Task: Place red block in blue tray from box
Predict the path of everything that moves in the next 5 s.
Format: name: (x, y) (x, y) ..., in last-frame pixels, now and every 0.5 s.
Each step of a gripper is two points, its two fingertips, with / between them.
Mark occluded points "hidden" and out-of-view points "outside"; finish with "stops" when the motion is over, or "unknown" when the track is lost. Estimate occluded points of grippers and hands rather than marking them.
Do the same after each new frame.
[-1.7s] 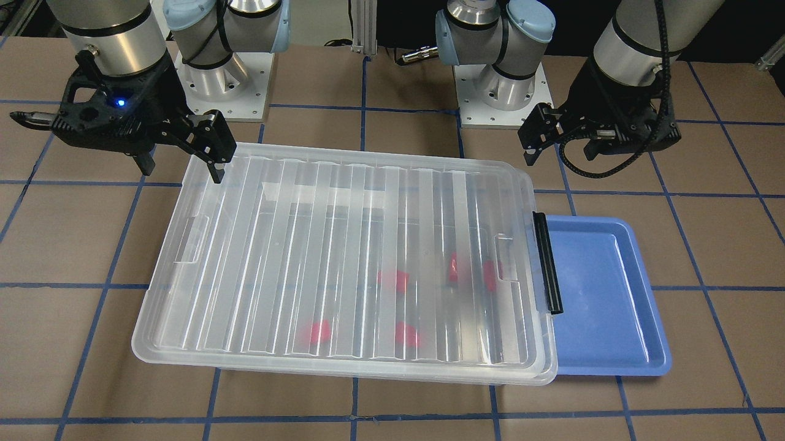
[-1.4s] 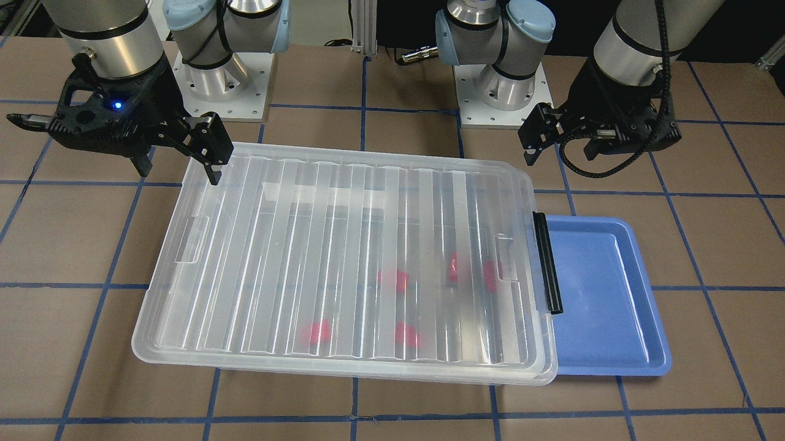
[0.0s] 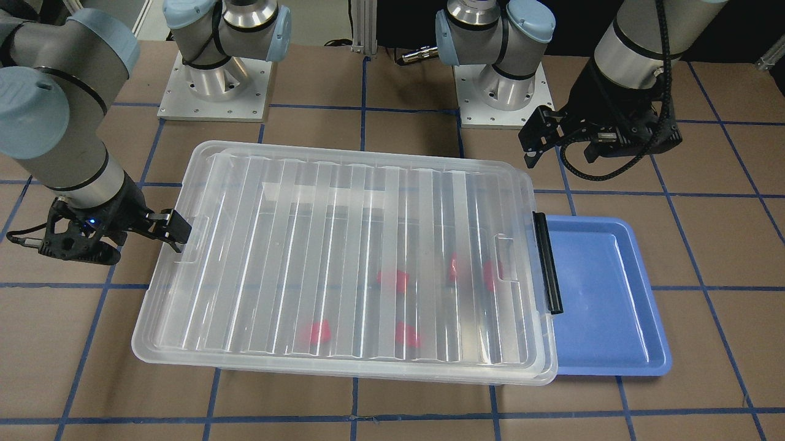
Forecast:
clear plastic box lid: (352, 258) (319, 256) (288, 254) (257, 252) (233, 250) (220, 249) (207, 247) stops
robot's left gripper: (583, 159)/(529, 164) (582, 161)/(529, 166) (584, 165)/(530, 169) (588, 170)/(535, 175) (589, 179)/(536, 184) (570, 189)/(516, 189) (532, 210)/(478, 205) (508, 229)/(461, 223) (498, 238)/(455, 233) (488, 253)/(448, 248) (484, 258)/(445, 253)
robot's right gripper: (180, 246)/(127, 240) (152, 247)/(98, 243) (112, 247)/(57, 244) (76, 244)/(21, 240) (53, 240)/outside (37, 236)/outside (24, 232)/outside (12, 233)/outside outside (20, 163)/outside (155, 165)/(88, 155)

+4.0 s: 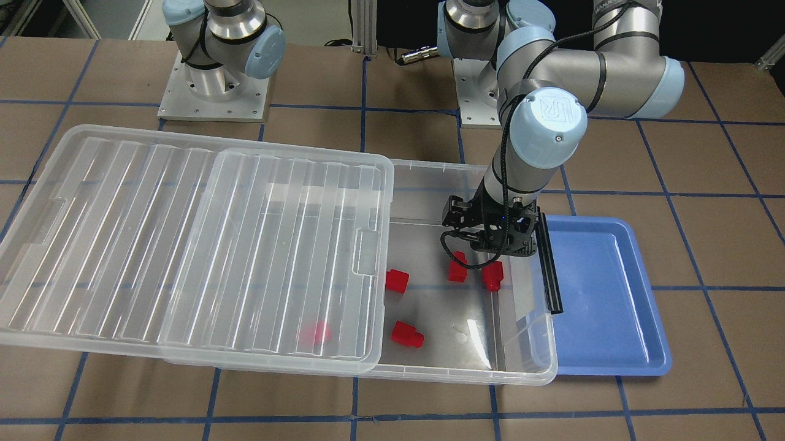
red block: (457, 266) (457, 266) (457, 266) (457, 266) (457, 266) (457, 266) (460, 266) (461, 267) (471, 264) (510, 246) (614, 247)
robot's left gripper: (498, 239)/(455, 234) (488, 253)/(447, 248) (484, 259)/(445, 254) (482, 265)/(444, 260) (480, 266)/(444, 261) (477, 268)/(445, 264) (467, 269)/(453, 267) (464, 270)/(451, 268) (470, 263)/(456, 262) (531, 238)/(514, 237) (633, 243)/(617, 243)
robot's right gripper: outside (25, 163)/outside (160, 165)/(94, 155) (205, 165)/(141, 155) (203, 162)/(138, 151) (186, 161)/(119, 146) (188, 165)/(122, 151) (210, 175)/(147, 166) (214, 181)/(149, 176) (210, 175)/(144, 171) (203, 173)/(136, 167)

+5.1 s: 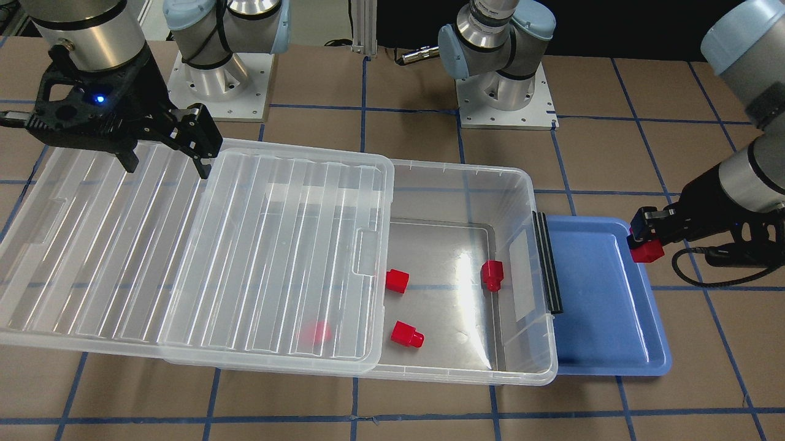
red block: (646, 249) (631, 270) (620, 281) (609, 292) (604, 295) stops
robot's left gripper: (643, 244)/(628, 244) (631, 265)/(618, 265) (614, 284)/(603, 284) (605, 293)/(594, 292) (607, 292)/(594, 292) (621, 292)/(589, 291) (659, 266)/(613, 266) (639, 214)/(583, 214) (587, 190)/(528, 187) (576, 172)/(518, 168) (578, 169)/(520, 165)
robot's right gripper: (204, 173)/(137, 167) (192, 171)/(124, 162) (212, 168)/(146, 163) (216, 174)/(149, 172) stops

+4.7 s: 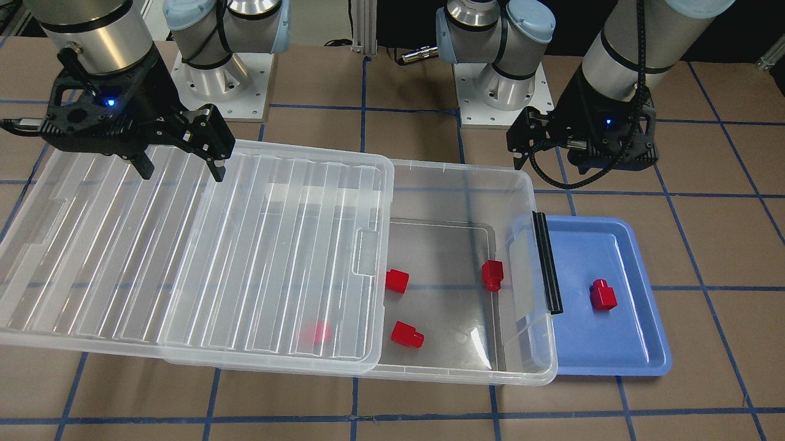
clear plastic box lid: (202, 246) (202, 246) (202, 246) (202, 246) (202, 246) (202, 246) (202, 246) (202, 246) (205, 247) (210, 247) (242, 251)
robot's right gripper: (219, 176)/(153, 174) (219, 176)/(153, 174) (219, 177)/(153, 174) (217, 177)/(152, 175) (204, 179)/(138, 177) (104, 185)/(34, 184) outside outside outside (15, 221)/outside (51, 232)/outside

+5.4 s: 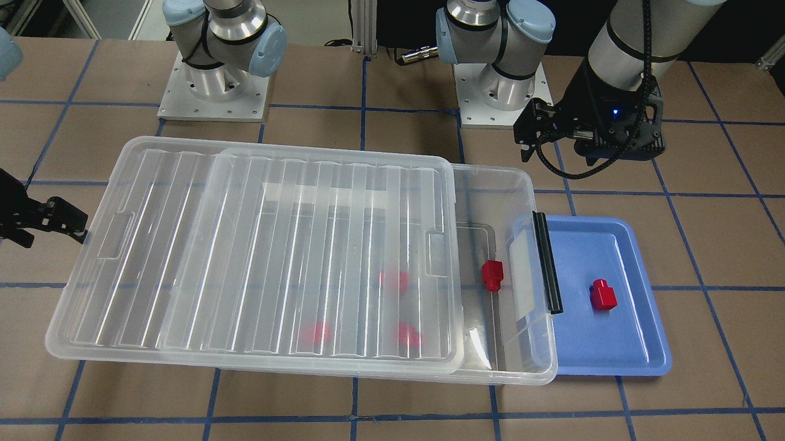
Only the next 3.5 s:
clear plastic box lid: (272, 254) (304, 255) (333, 257) (346, 258) stops
robot's right gripper: (82, 239)/(30, 242) (119, 246)/(67, 247) (150, 248)/(97, 249) (157, 248)/(105, 250) (155, 250)/(102, 252) (122, 248)/(62, 251) (87, 187)/(18, 188) (167, 163)/(100, 159)

